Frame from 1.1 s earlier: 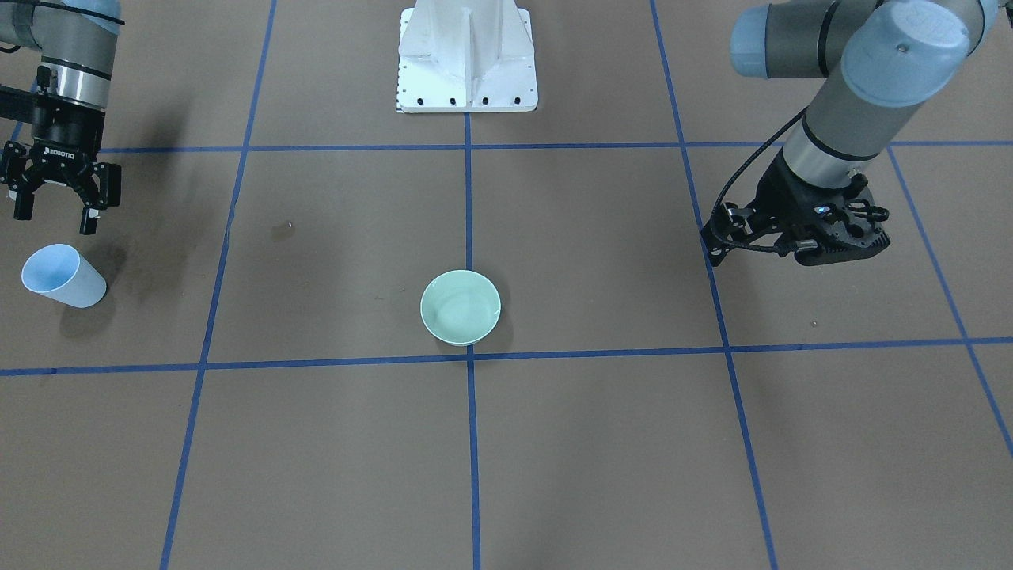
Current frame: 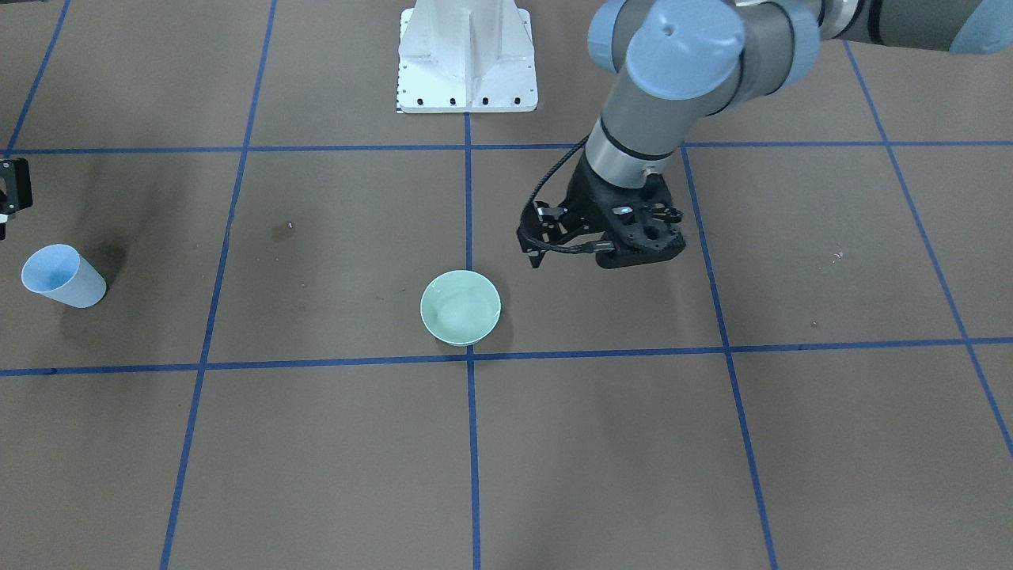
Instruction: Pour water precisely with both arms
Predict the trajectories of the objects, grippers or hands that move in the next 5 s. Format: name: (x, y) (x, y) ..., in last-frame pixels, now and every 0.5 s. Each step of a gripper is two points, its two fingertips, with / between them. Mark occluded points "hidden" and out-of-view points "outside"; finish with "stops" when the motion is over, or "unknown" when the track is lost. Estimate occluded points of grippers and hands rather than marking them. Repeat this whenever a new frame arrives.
pale green bowl: (461, 307) (461, 307) (461, 307) (461, 307) (463, 309) (468, 313) (560, 300) (706, 275) (852, 250) (852, 249) (841, 250)
robot's left gripper: (597, 252)/(535, 260) (533, 285)/(477, 293) (528, 288)/(475, 296) (525, 291)/(476, 298) (502, 298)/(490, 299) (496, 304)/(494, 304) (590, 303)/(589, 303) (795, 286)/(793, 286) (889, 257)/(888, 256) (899, 258)/(898, 258) (890, 256)/(889, 256)

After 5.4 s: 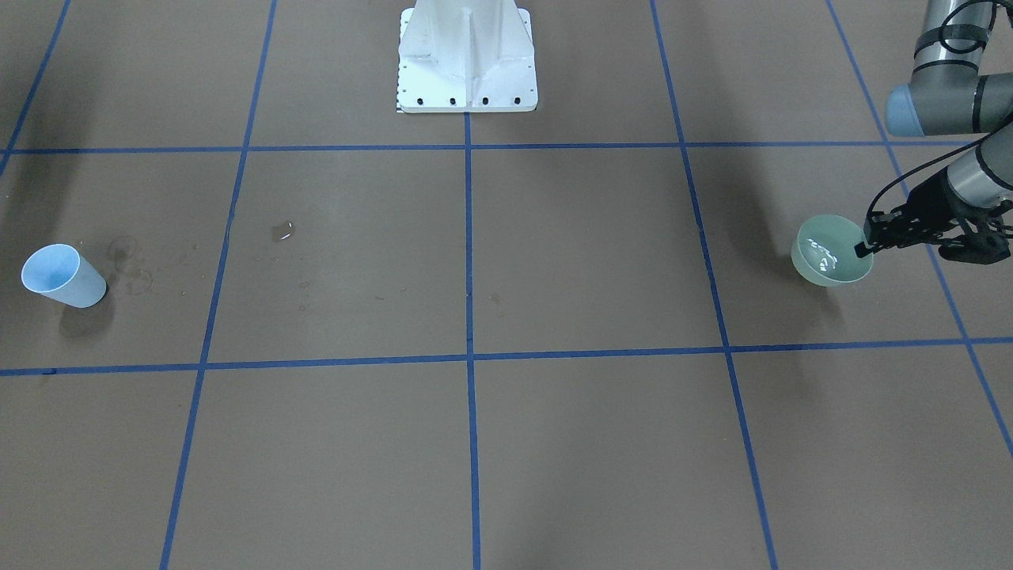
pale green bowl: (833, 250) (817, 250) stops
robot's left gripper: (859, 253)/(858, 253) (844, 250)/(842, 250) (862, 252)/(825, 245) (877, 254)/(826, 248) (991, 231)/(924, 226) outside/(1001, 216) outside outside outside stops

